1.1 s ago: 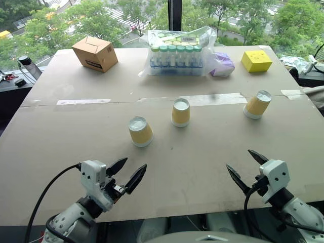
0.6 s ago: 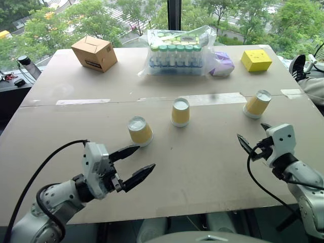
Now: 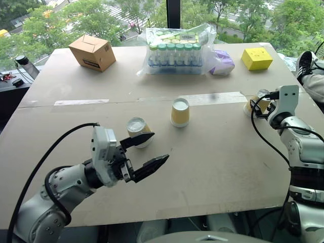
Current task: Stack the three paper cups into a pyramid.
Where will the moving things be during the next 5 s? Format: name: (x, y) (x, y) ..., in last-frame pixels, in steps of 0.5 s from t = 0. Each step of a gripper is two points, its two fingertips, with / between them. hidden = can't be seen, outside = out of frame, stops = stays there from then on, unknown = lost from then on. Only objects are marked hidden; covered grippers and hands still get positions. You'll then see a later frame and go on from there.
yellow paper cup: (257, 105) (257, 103) (218, 143) (186, 141) (183, 148) stops
yellow paper cup: (180, 113) (180, 113) (180, 113) (180, 113) (180, 113) (176, 112) (171, 111) (180, 111) (211, 124) (204, 152) (203, 150)
left gripper: (155, 133)/(169, 155) (152, 135)/(167, 156) (146, 144)/(159, 166) (141, 148)/(153, 170) (131, 152)/(144, 172) (115, 149)/(129, 171) (104, 149)/(117, 171) (107, 148)/(121, 169) (121, 145)/(132, 168) (121, 143)/(128, 166) (121, 145)/(128, 168)
right gripper: (250, 100)/(271, 96) (254, 97)/(269, 94) (214, 143)/(223, 126) (181, 145)/(189, 126) (174, 153)/(180, 127) (173, 132)/(181, 109) (166, 113)/(177, 97) (172, 110)/(182, 96) (204, 126)/(212, 108) (197, 156)/(203, 136) (196, 154)/(203, 133)

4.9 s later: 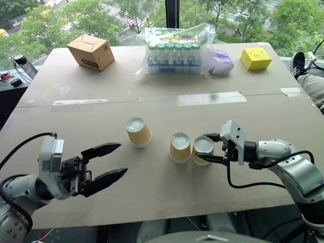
yellow paper cup: (202, 150) (206, 149) (206, 149) (206, 149) (206, 149) (207, 149) (207, 149) stops
yellow paper cup: (139, 132) (139, 132) (140, 132) (141, 132) (157, 130) (184, 129) (201, 128) (201, 129) (202, 130) stops
left gripper: (121, 144)/(128, 168) (120, 148)/(128, 170) (125, 137)/(136, 153) (134, 124)/(148, 134) (154, 118)/(167, 130) (184, 114)/(195, 132) (202, 112)/(212, 133) (202, 112)/(212, 134) (207, 111)/(212, 135) (171, 113)/(178, 131) (142, 120)/(151, 136)
right gripper: (195, 154)/(202, 135) (199, 152)/(206, 126) (209, 159)/(216, 128) (219, 168)/(227, 134) (225, 170)/(235, 137) (231, 171)/(243, 139) (244, 173)/(257, 143) (265, 156)/(271, 124) (264, 157)/(268, 124) (265, 154)/(269, 121) (272, 156)/(276, 126)

